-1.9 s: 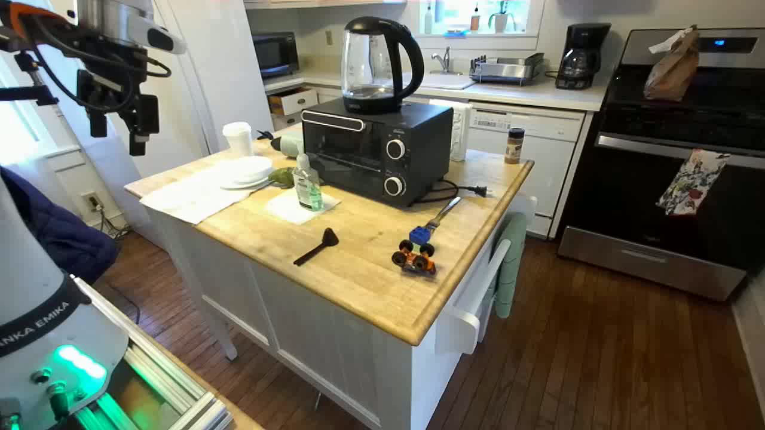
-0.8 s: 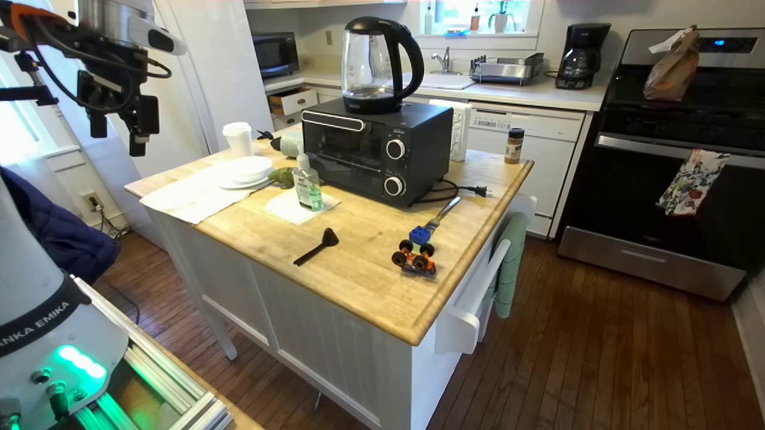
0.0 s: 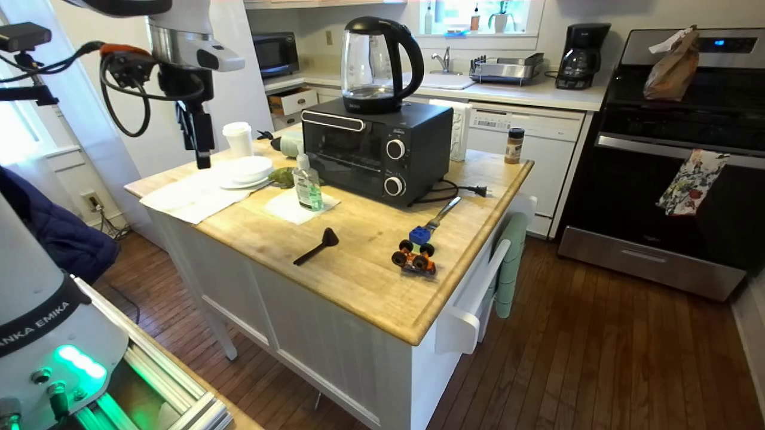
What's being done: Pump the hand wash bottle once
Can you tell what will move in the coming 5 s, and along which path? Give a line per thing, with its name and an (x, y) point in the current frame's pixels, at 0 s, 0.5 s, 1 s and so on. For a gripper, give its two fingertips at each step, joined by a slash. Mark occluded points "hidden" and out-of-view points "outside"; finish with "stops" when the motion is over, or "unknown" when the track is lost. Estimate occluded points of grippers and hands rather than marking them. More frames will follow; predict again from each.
gripper: (205, 167)/(194, 150) (245, 163)/(247, 148) (262, 159)/(272, 145) (274, 156)/(287, 139) (278, 150)/(296, 132) (281, 156)/(301, 139) (290, 155)/(302, 146) (296, 150)/(300, 146) (296, 142)/(299, 138) (289, 139)/(290, 135) (292, 140)/(289, 136)

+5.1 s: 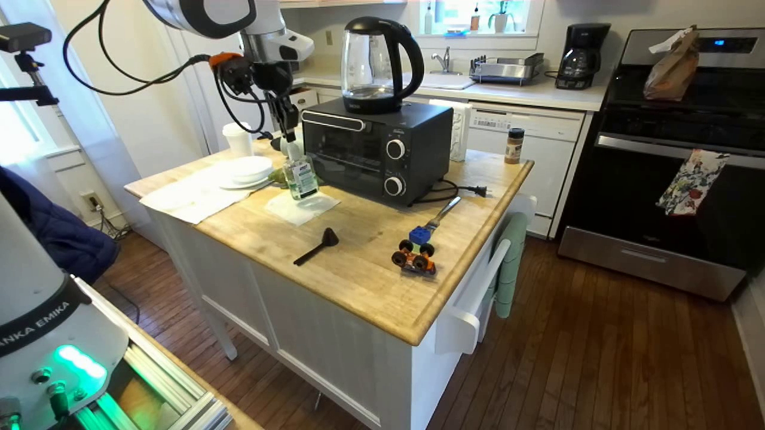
clear hand wash pump bottle: (300, 173) (290, 186) (292, 189) (298, 189) (306, 187) stops
gripper: (291, 140)/(288, 136) (285, 149)/(281, 146) (287, 151)/(282, 148) (292, 152)/(287, 149) (302, 149)/(297, 147) (311, 144)/(299, 137) (309, 133)/(299, 127) (294, 134)/(294, 134) (295, 137)/(295, 137) (299, 139)/(299, 139) (301, 140)/(301, 140)

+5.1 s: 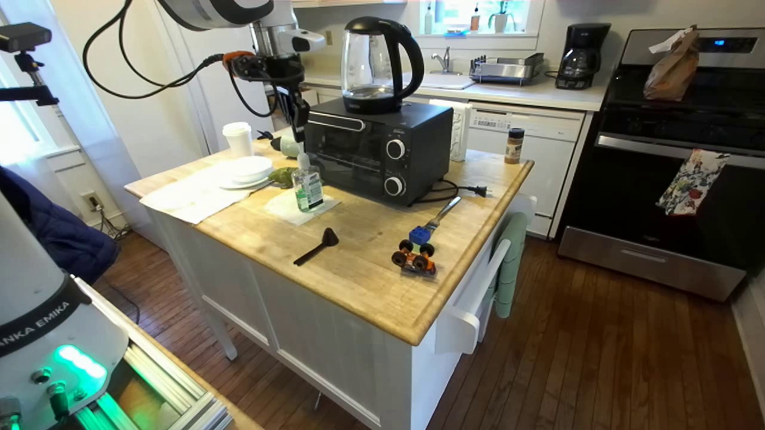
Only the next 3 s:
gripper: (301, 140)/(301, 140) (300, 142)/(300, 142) (301, 143)/(301, 143) (301, 142)/(301, 142) (301, 139)/(301, 139) (305, 131)/(299, 128) (305, 116)/(291, 108)

